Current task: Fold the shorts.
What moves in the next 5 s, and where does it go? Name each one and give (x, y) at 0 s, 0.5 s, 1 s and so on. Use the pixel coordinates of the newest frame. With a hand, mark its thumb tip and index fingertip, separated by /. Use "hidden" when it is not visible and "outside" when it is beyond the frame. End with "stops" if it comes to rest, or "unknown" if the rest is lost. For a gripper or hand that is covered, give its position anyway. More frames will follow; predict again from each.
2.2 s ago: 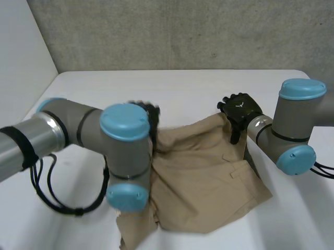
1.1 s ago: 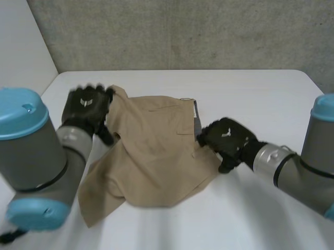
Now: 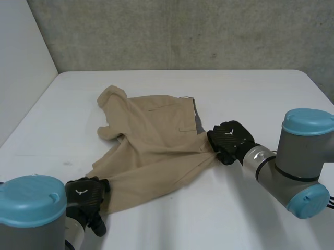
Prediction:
khaki shorts: (149, 151) (148, 149) (148, 149) (148, 149) (147, 145) (145, 140) (153, 117) (175, 109) (185, 143) (182, 145) (179, 147)
left black-gloved robot hand: (101, 233)/(108, 187) (96, 199)/(99, 178) (91, 208)/(97, 181) (91, 201)/(96, 184) (84, 179)/(88, 168) (77, 160)/(79, 150) (68, 109)/(67, 99) (77, 68)/(77, 58) (107, 114)/(110, 104) (102, 150)/(109, 136) (97, 186)/(107, 168)
right black-gloved robot hand: (220, 158)/(212, 147) (218, 161)/(209, 149) (219, 162)/(210, 150) (219, 162)/(210, 150) (220, 171)/(208, 152) (219, 169)/(207, 149) (239, 110)/(232, 95) (266, 68)/(259, 51) (255, 118)/(246, 104) (255, 147)/(241, 129) (255, 175)/(236, 154)

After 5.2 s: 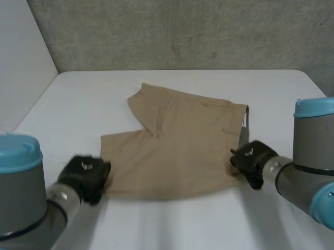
khaki shorts: (177, 148) (173, 169) (173, 168) (173, 168) (172, 168) (172, 168) (172, 167) (171, 165) (172, 162) (173, 158) (173, 157)
left black-gloved robot hand: (94, 201)/(106, 181) (112, 207)/(138, 154) (150, 127)/(164, 106) (145, 133)/(150, 125) (123, 140)/(134, 126) (119, 139)/(131, 123) (129, 137)/(139, 116) (120, 151)/(134, 112) (117, 181)/(129, 150) (116, 216)/(124, 198) (112, 218)/(123, 187)
right black-gloved robot hand: (255, 186)/(234, 164) (272, 208)/(245, 185) (268, 205)/(242, 183) (267, 203)/(242, 181) (267, 203)/(242, 182) (267, 204)/(242, 182) (264, 197)/(241, 177) (254, 177)/(240, 162) (251, 166)/(240, 151) (249, 157)/(240, 141) (248, 155)/(240, 140)

